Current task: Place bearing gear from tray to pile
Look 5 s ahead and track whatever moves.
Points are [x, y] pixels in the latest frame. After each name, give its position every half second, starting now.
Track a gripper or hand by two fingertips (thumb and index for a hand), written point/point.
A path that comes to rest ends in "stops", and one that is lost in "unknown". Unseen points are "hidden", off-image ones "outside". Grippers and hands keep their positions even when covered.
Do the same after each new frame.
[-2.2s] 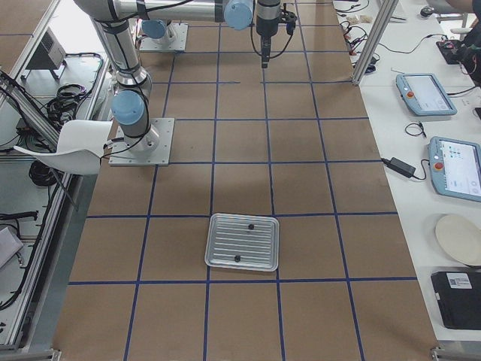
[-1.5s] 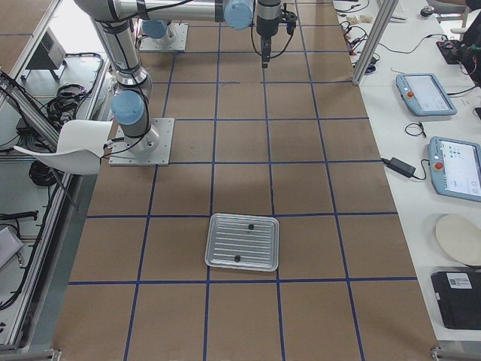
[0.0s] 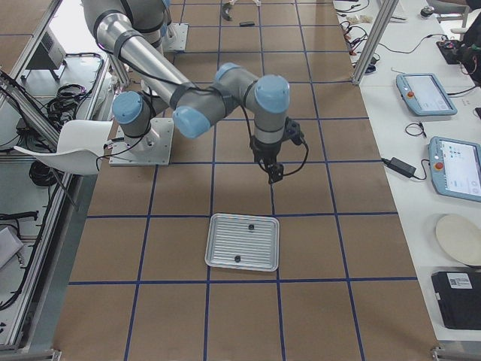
small black bearing gear: [238, 258] [238, 258] [238, 258] [238, 258] hidden hidden hidden [253, 114] [254, 80] [256, 70] [258, 72]
robot's right gripper: [256, 187]/[271, 206] [242, 243]/[262, 260] [232, 252]/[252, 265] [229, 254]/[249, 267] [235, 260]/[242, 264] [239, 246]/[244, 250] [246, 175]/[251, 180] [251, 109]/[254, 114] [253, 73]/[253, 77] [256, 61]/[256, 64] [257, 69]/[258, 72]

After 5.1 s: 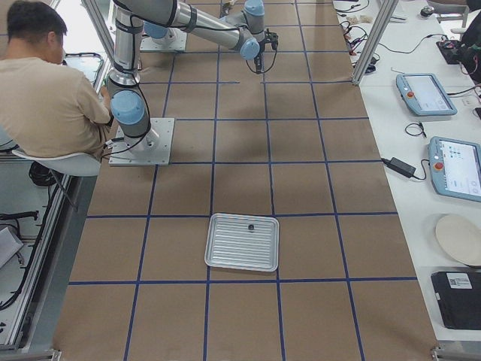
small black bearing gear: [259, 72] [257, 79] [256, 86] hidden hidden hidden hidden hidden hidden [258, 87] hidden
small black bearing gear: [251, 226] [251, 226] [251, 226] [251, 226] [251, 226] [251, 226] [251, 226] [251, 225] [252, 223] [253, 212] [254, 163]
robot's left gripper: outside outside outside [263, 4]/[266, 14] [263, 33]/[265, 43] [261, 57]/[263, 69] [255, 75]/[257, 87] [255, 81]/[257, 92] [258, 82]/[259, 91] [257, 84]/[258, 90] [259, 81]/[259, 84]
robot's right gripper: [257, 70]/[258, 73] [257, 71]/[258, 78] [264, 61]/[267, 74] [264, 77]/[269, 92] [256, 134]/[265, 153] [252, 199]/[266, 218] [247, 217]/[262, 234] [247, 221]/[259, 233] [250, 227]/[254, 232] [252, 210]/[257, 214] [253, 156]/[256, 161]

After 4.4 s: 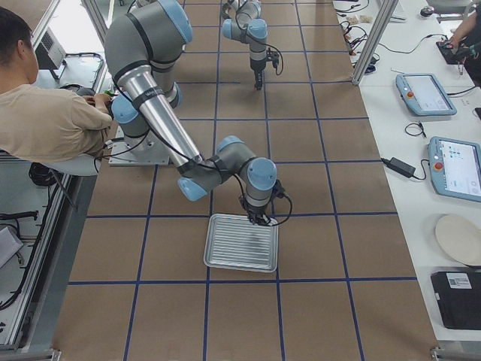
small black bearing gear: [253, 221] [254, 172] [254, 125] [259, 103] [263, 83] stops
robot's left gripper: [257, 84]/[258, 90] [258, 83]/[258, 86] [269, 57]/[269, 60] [273, 27]/[273, 30] [265, 11]/[265, 13] [254, 9]/[253, 11] [251, 11]/[250, 17] [266, 12]/[264, 22] [271, 34]/[273, 43] [263, 58]/[266, 69] [261, 69]/[264, 80]
robot's right gripper: [252, 217]/[256, 222] [254, 166]/[257, 171] [249, 120]/[250, 126] [258, 92]/[258, 96] [263, 83]/[262, 87] [265, 79]/[265, 84] [271, 69]/[271, 82] [273, 57]/[274, 71] [261, 44]/[262, 58] [265, 39]/[266, 53] [267, 39]/[268, 53]

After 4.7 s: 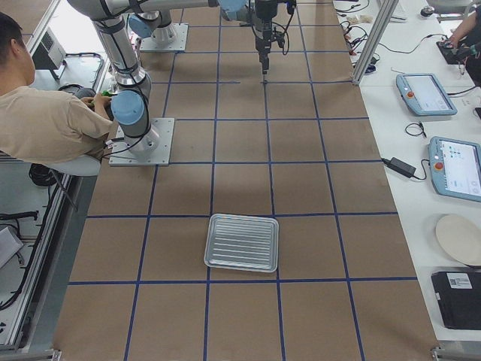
seated person's right hand: [96, 96]/[107, 95] [101, 93]/[109, 91] [105, 90]/[112, 86] [107, 88]/[113, 84] [107, 88]/[113, 84] [108, 89]/[114, 85] stops
robot's left gripper: [260, 63]/[263, 74] [262, 71]/[266, 83] [263, 76]/[266, 86] [264, 81]/[265, 85] [267, 67]/[267, 70] [271, 30]/[270, 33] [256, 13]/[256, 15] [249, 7]/[248, 10] [247, 10]/[246, 12] [248, 9]/[246, 14] [251, 1]/[248, 9]

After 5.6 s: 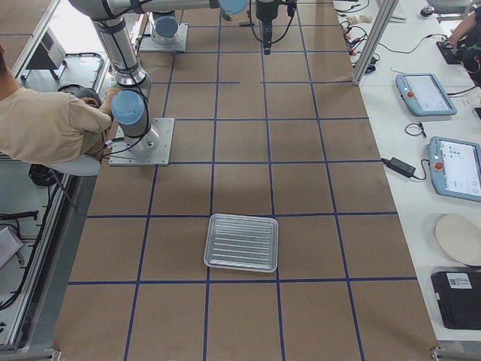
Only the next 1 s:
robot's left gripper: outside/[258, 9] outside outside

